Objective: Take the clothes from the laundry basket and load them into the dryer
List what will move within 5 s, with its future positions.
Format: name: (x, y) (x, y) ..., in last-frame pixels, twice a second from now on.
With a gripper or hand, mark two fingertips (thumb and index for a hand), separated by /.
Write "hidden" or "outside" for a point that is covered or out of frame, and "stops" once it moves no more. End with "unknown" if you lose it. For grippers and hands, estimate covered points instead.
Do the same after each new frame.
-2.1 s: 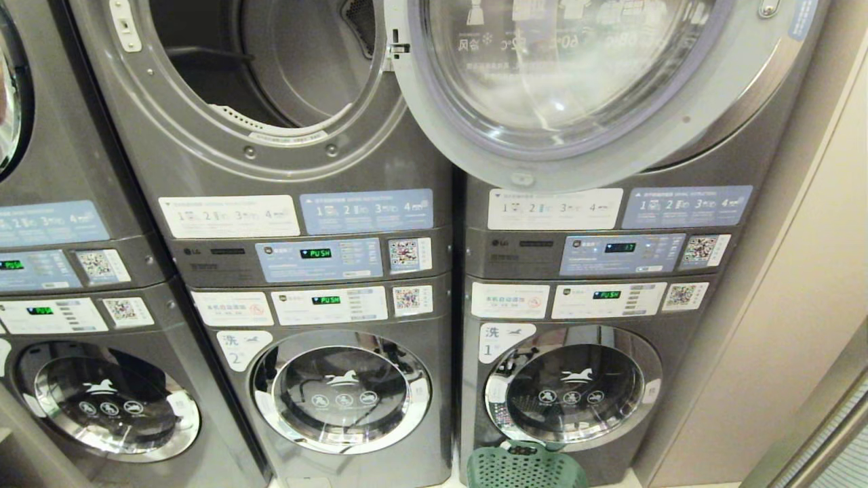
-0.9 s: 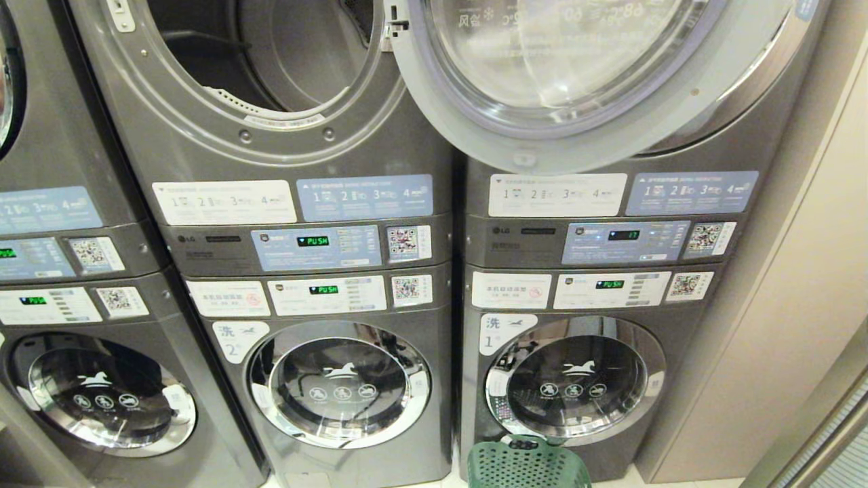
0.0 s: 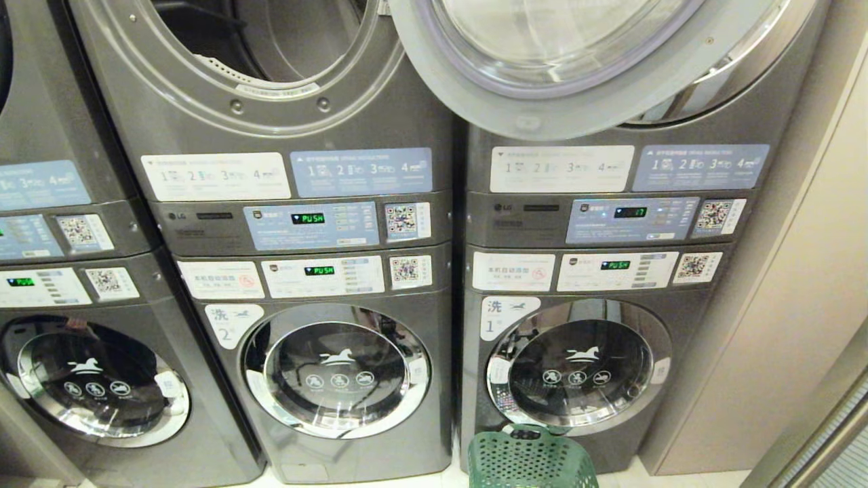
white garment: hidden hidden (532, 484) (533, 479) (538, 469) (542, 455) (544, 449) (544, 447) (545, 436) (546, 419) (546, 401)

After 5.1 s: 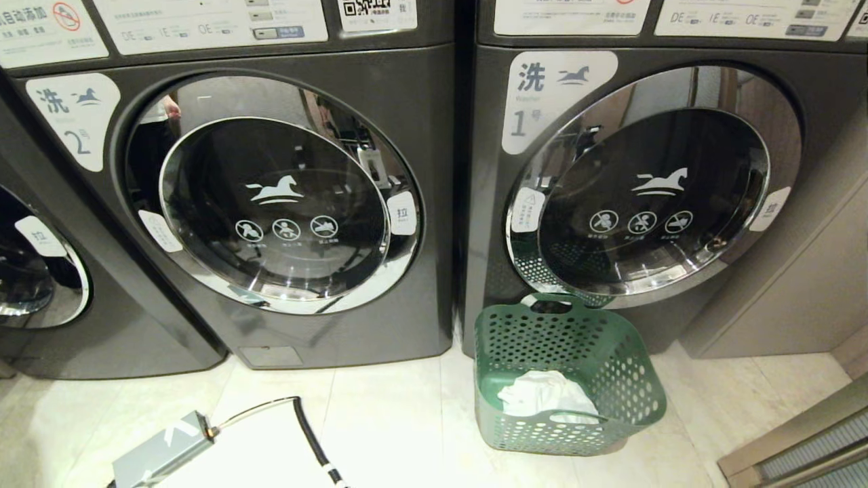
white garment: (547, 399) (548, 391) (550, 384) (551, 373) (556, 359) (561, 345) (564, 333) stops

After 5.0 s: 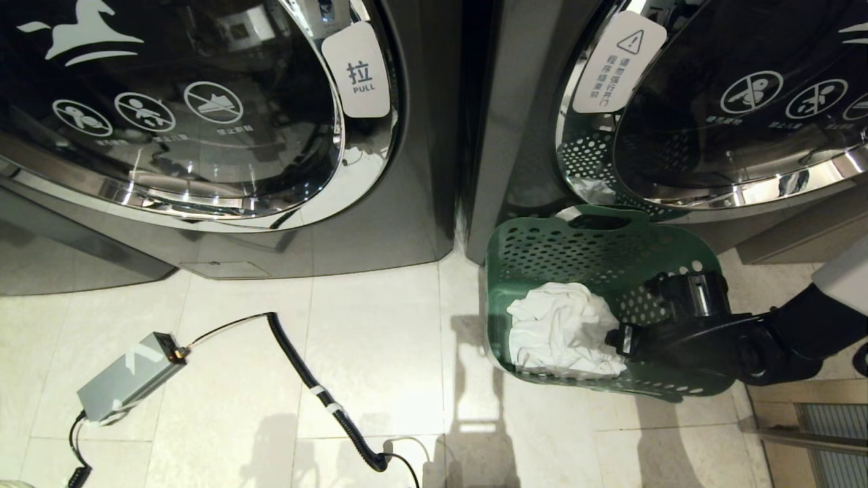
white garment: (566, 331) (566, 331) (566, 331) (564, 331) (562, 331) (561, 331) (560, 331) (565, 330) (586, 328) (630, 326) (693, 332)
right gripper: (606, 338)/(628, 344) (585, 320)/(605, 334) (574, 330)/(594, 343) (569, 334)/(589, 344) (568, 335)/(586, 343) (571, 335)/(583, 341) (573, 335)/(580, 339) (585, 325)/(590, 329) (615, 315)/(620, 320) (662, 305)/(666, 311) (740, 327)/(745, 333)

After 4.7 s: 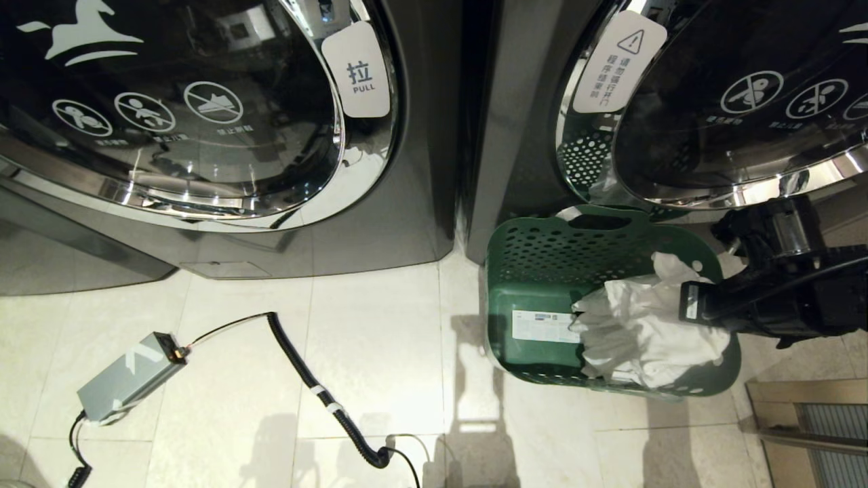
white garment: (648, 325) (713, 352) (766, 407) (766, 424) (769, 426) (769, 426) (769, 427) (769, 431) (765, 438) (763, 449) (801, 471)
right gripper: (679, 301)/(684, 308) (740, 327)/(745, 333) outside outside outside outside outside outside outside outside outside

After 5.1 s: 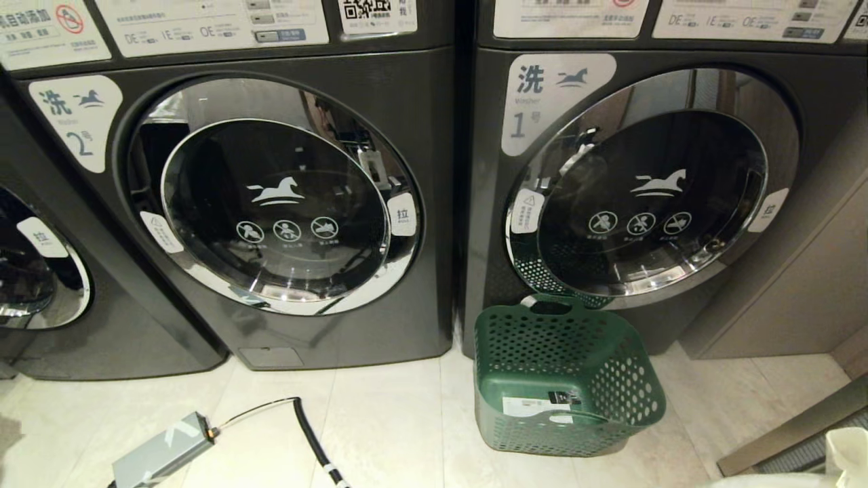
white garment: (821, 479) (830, 479) (840, 479) (843, 479) (846, 477) stops

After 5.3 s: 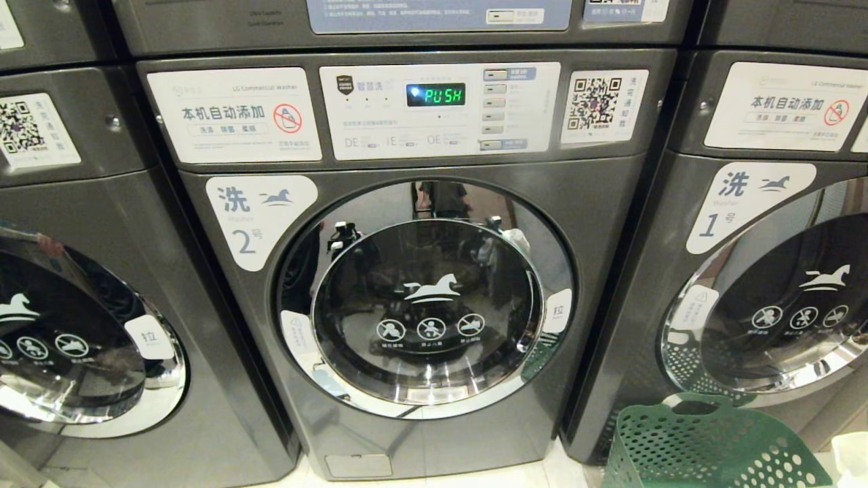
human hand: outside outside outside (102, 243)/(106, 262) (117, 247)/(125, 260) (139, 252)/(153, 258) (103, 319)/(119, 321) (51, 400)/(69, 399) (15, 466)/(35, 463) (80, 434)/(101, 432) (136, 405)/(159, 405)

